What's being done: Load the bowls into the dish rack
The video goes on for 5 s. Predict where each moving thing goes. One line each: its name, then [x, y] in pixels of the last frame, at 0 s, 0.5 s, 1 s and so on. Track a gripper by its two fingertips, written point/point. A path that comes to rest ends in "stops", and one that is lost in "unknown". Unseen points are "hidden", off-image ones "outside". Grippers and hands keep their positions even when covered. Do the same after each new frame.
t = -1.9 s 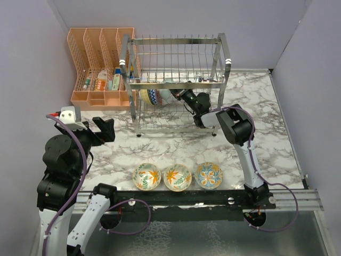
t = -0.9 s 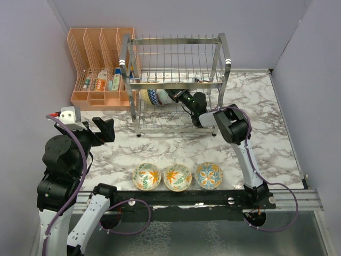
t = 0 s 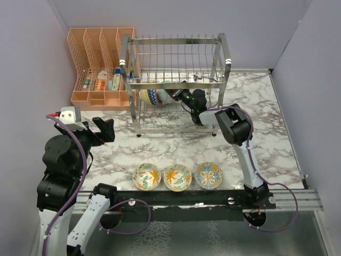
robot's right gripper: [163, 86]/[163, 87] [163, 87]/[163, 88] [164, 87]/[165, 89] [164, 86]/[166, 89] [165, 87]/[167, 90] [161, 93]/[162, 95] [162, 106]/[162, 108] [165, 122]/[166, 124] [167, 144]/[168, 144] [174, 168]/[177, 166] [175, 185]/[180, 180]

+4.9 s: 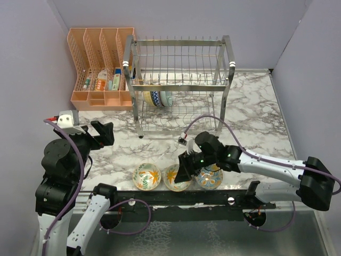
cream bowl with orange flower: [177, 178] [177, 178] hidden hidden hidden [163, 146] [148, 141] [148, 127] [150, 116] stops
robot's left gripper: [88, 126]/[111, 123] [90, 127]/[113, 124] [89, 128]/[112, 124] [88, 128]/[111, 125] [86, 128]/[109, 124] [82, 127]/[107, 124] [82, 127]/[106, 124] [81, 126]/[105, 123] stops
robot's right gripper: [175, 181]/[180, 176] [171, 194]/[178, 188] [172, 188]/[174, 185] [171, 179]/[172, 178] [163, 171]/[164, 170] [158, 149]/[159, 149] [148, 141]/[149, 140] [150, 125]/[150, 125] [151, 109]/[151, 109] stops

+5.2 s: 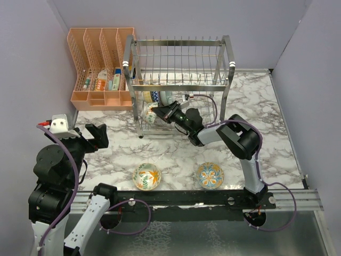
cream bowl with orange flower: [147, 177] [147, 177] [147, 177] [147, 177] [147, 177] [147, 177] [147, 177] [147, 177] hidden [152, 170] [153, 162]
robot's left gripper: [79, 127]/[104, 124] [79, 127]/[104, 125] [79, 128]/[104, 125] [79, 128]/[104, 125] [79, 128]/[104, 124] [78, 127]/[103, 124] [78, 129]/[103, 125] [75, 131]/[100, 127] stops
robot's right gripper: [152, 108]/[153, 109] [150, 108]/[150, 108] [151, 110]/[152, 110] [148, 108]/[150, 110] [150, 113]/[152, 114] [149, 151]/[151, 150] [139, 185]/[144, 179] [139, 191]/[145, 183] [139, 181]/[140, 180] [147, 177]/[148, 176] [151, 162]/[151, 162]

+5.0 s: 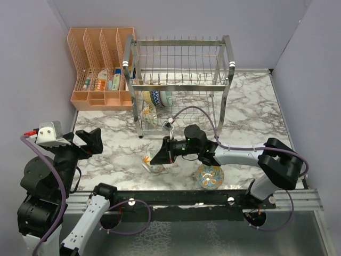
cream bowl with orange flower: [153, 162] [153, 135] [156, 116] [163, 114] [164, 114] [162, 114] [161, 115] [157, 115] stops
robot's right gripper: [151, 162]/[151, 161] [152, 129]/[153, 129] [156, 112]/[156, 112] [161, 108]/[161, 108] [163, 109]/[164, 109] [160, 108]/[161, 108] [160, 108]/[160, 109] [158, 107]/[160, 109] [160, 108]/[161, 110] [155, 150]/[156, 150] [184, 170]/[189, 168]

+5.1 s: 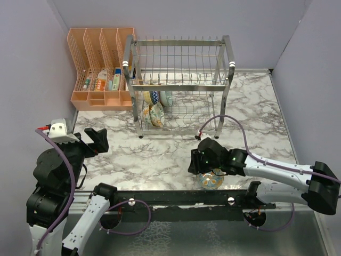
blue and orange patterned bowl: [210, 175] [210, 175] [210, 175] [211, 175] [212, 175] hidden [169, 148] [162, 147] [161, 135] [164, 121] [167, 115]
robot's left gripper: [81, 132]/[105, 129] [81, 133]/[105, 129] [81, 133]/[105, 130] [80, 133]/[105, 130] [81, 134]/[105, 131] [81, 134]/[105, 131] [78, 132]/[103, 129] [74, 131]/[100, 128] stops
robot's right gripper: [189, 170]/[195, 168] [197, 178]/[204, 176] [194, 183]/[205, 178] [197, 182]/[205, 179] [202, 181]/[206, 180] [202, 174]/[203, 173] [172, 157]/[174, 157] [155, 154]/[156, 154] [158, 137]/[159, 137] [163, 119]/[163, 119] [167, 110]/[168, 110]

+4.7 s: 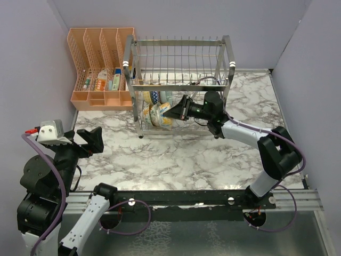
robot's left gripper: [74, 130]/[100, 127] [74, 130]/[99, 127] [73, 130]/[99, 127] [73, 130]/[99, 126] [73, 130]/[99, 126] [75, 128]/[101, 125] [86, 129]/[110, 125] [101, 130]/[122, 127] [103, 135]/[122, 127] stops
robot's right gripper: [164, 113]/[164, 114] [169, 110]/[169, 110] [168, 110]/[168, 110] [169, 110]/[169, 111] [168, 109]/[169, 112] [169, 110]/[169, 112] [168, 133]/[169, 133] [180, 156]/[183, 154] [198, 166]/[203, 164] [208, 156]/[215, 155] [207, 144]/[225, 142]

